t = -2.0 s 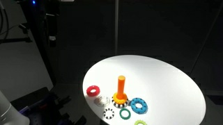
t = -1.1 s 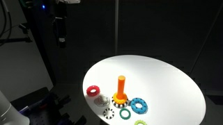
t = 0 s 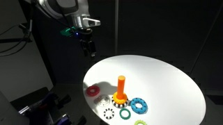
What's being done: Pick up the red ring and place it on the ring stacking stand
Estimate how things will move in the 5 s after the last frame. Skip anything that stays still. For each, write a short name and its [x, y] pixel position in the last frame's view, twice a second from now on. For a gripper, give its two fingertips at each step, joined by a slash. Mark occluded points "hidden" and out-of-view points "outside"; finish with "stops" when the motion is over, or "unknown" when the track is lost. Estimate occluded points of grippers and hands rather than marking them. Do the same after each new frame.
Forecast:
red ring: [93, 91] [93, 91] [93, 91] [93, 91] [93, 91] [93, 91] [93, 91] [93, 91] [93, 91] [94, 91] [97, 87]
gripper: [93, 60]/[87, 57] [93, 68]/[87, 63] [93, 70]/[87, 65] [92, 75]/[86, 69] [95, 81]/[89, 75] [94, 85]/[89, 79] [93, 87]/[88, 81] [93, 88]/[88, 83] [94, 89]/[89, 84] [93, 90]/[91, 87] [95, 87]/[93, 85]

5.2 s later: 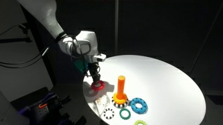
red ring: [98, 85] [104, 78] [111, 71] [115, 68] [120, 71] [120, 73] [120, 76] [120, 78] stops
gripper: [97, 85]/[95, 83] [102, 77]/[101, 75] [109, 71]/[108, 69] [114, 67]/[112, 66] [118, 70]/[116, 68] [122, 75]/[120, 73] [120, 76]/[119, 73] [119, 75]/[117, 72] [119, 78]/[116, 70] [119, 77]/[115, 69] [118, 75]/[113, 67]

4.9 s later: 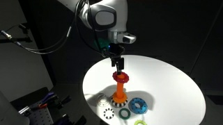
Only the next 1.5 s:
red ring: [121, 77] [121, 78] [120, 85] [119, 93]
gripper: [118, 75]/[114, 67] [116, 75]/[111, 67] [115, 77]/[110, 68] [113, 77]/[107, 69]

